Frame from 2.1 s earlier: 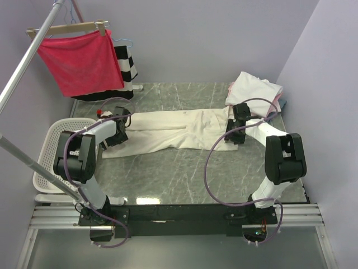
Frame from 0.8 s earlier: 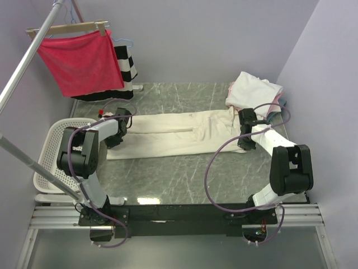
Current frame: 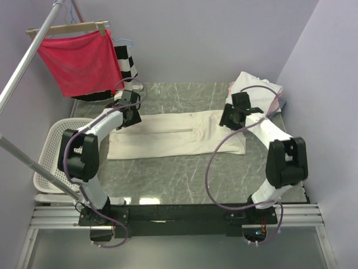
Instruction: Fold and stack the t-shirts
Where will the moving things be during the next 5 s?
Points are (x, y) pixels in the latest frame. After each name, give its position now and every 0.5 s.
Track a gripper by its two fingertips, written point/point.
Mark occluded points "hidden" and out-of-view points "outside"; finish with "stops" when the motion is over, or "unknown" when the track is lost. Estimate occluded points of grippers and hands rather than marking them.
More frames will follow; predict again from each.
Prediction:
cream t-shirt: (176, 134) (176, 134) (175, 135) (174, 135) (173, 138) (171, 148) stops
robot's left gripper: (121, 127)/(134, 122) (124, 135)/(137, 131) (123, 135)/(136, 131) (128, 129)/(141, 126) (135, 145)/(146, 142) (151, 165)/(162, 165) (161, 146)/(175, 148) (175, 117)/(187, 118) (184, 116)/(195, 118) (184, 109)/(195, 110) (187, 114)/(197, 115)
robot's right gripper: (221, 125)/(231, 128) (214, 132)/(223, 134) (219, 129)/(230, 131) (211, 129)/(222, 132) (196, 124)/(207, 125) (181, 117)/(192, 118) (180, 108)/(193, 109) (205, 111)/(222, 112) (179, 151)/(194, 148) (176, 152)/(191, 148) (172, 153)/(186, 150)

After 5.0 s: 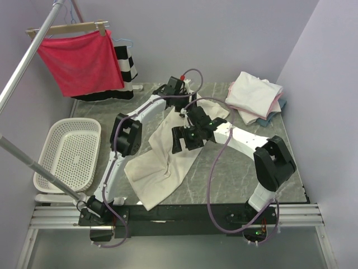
cream t-shirt: (172, 150) (170, 147) (174, 143) (180, 141) (181, 140) (181, 140) (181, 140) (181, 141) (179, 150) (178, 155) (178, 155)
robot's left gripper: (188, 113)/(198, 113) (173, 113)/(183, 113) (161, 105)/(174, 103) (160, 95)/(174, 93) (151, 119)/(167, 117) (140, 170)/(157, 165) (143, 175)/(157, 170) (155, 176)/(156, 176) (154, 202)/(154, 202) (147, 206)/(163, 202) (146, 204)/(162, 202)
robot's right gripper: (173, 152)/(187, 150) (166, 168)/(180, 164) (178, 160)/(195, 156) (188, 145)/(205, 140) (202, 135)/(220, 135) (200, 160)/(216, 162) (195, 176)/(211, 179) (192, 183)/(196, 184) (202, 192)/(202, 192) (203, 190)/(216, 190) (201, 185)/(216, 185)

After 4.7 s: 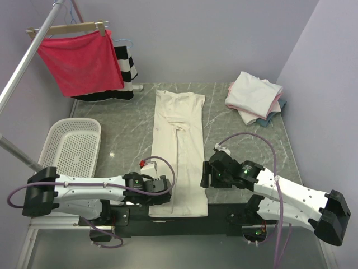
robot's left gripper: (151, 202)/(167, 198) (149, 203)/(165, 203) (158, 200)/(175, 201) (164, 203)/(181, 205) (136, 208)/(153, 203) (137, 214)/(154, 210) (137, 214)/(145, 212) (138, 213)/(151, 210) (157, 208)/(169, 205) (147, 212)/(160, 209) (148, 214)/(154, 212)
robot's right gripper: (201, 184)/(215, 184) (201, 186)/(215, 185) (202, 188)/(216, 188) (203, 189)/(217, 189) (203, 195)/(216, 196) (205, 208)/(214, 210) (204, 214)/(205, 214) (201, 211)/(206, 211) stops

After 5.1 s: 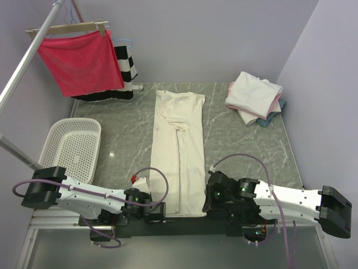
cream t-shirt: (178, 155) (178, 153) (178, 143) (178, 135) (178, 133) stops
robot's left gripper: (151, 213)/(153, 213) (154, 204)/(154, 204) (150, 181)/(150, 181) (150, 156)/(151, 156) (152, 141)/(153, 140) (145, 137)/(160, 133) (158, 144)/(171, 142) (159, 141)/(172, 139) (158, 137)/(172, 136) (160, 140)/(173, 140) (158, 140)/(171, 139)
robot's right gripper: (203, 211)/(203, 211) (200, 202)/(200, 202) (199, 178)/(199, 178) (198, 156)/(198, 156) (198, 148)/(200, 148) (194, 141)/(203, 141) (185, 147)/(193, 146) (187, 140)/(196, 140) (191, 136)/(200, 136) (187, 128)/(196, 129) (183, 147)/(192, 147)

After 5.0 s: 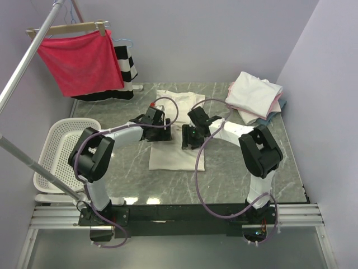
cream t-shirt: (178, 132) (178, 132) (178, 132) (178, 132) (178, 132) (178, 134) (179, 136) (179, 127) (178, 120) stops
robot's left gripper: (158, 140)/(171, 139) (148, 135)/(164, 134) (138, 161)/(154, 158) (147, 167)/(160, 164) (155, 167)/(158, 167) (155, 167)/(155, 167) (156, 167)/(156, 167) (157, 125)/(157, 125) (152, 105)/(162, 102) (153, 94)/(165, 90) (161, 105)/(172, 102)
robot's right gripper: (183, 148)/(192, 148) (189, 139)/(200, 139) (199, 158)/(212, 160) (195, 167)/(206, 170) (194, 166)/(197, 167) (197, 166)/(197, 166) (202, 167)/(202, 167) (198, 128)/(198, 128) (190, 101)/(199, 103) (187, 97)/(198, 98) (178, 98)/(187, 100)

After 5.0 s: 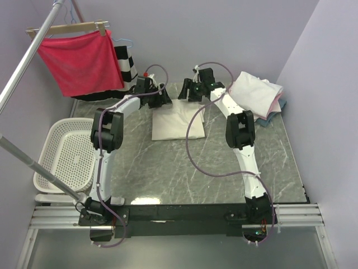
cream t-shirt: (178, 120) (178, 119) (178, 119) (178, 119) (176, 119) (173, 120) (170, 121) (180, 117) (207, 108) (235, 99) (251, 94)
robot's left gripper: (161, 105)/(171, 102) (155, 101)/(166, 98) (148, 98)/(161, 95) (152, 113)/(165, 110) (149, 119)/(163, 116) (148, 119)/(162, 116) (148, 120)/(162, 117) (149, 120)/(163, 117) (152, 123)/(166, 120) (154, 124)/(168, 120) (155, 124)/(168, 121)
robot's right gripper: (179, 99)/(188, 100) (193, 98)/(202, 102) (200, 93)/(211, 96) (195, 109)/(206, 112) (185, 116)/(193, 119) (193, 117)/(204, 120) (185, 119)/(194, 122) (175, 125)/(175, 125) (200, 96)/(201, 96) (261, 88)/(262, 89) (263, 97)/(275, 107)

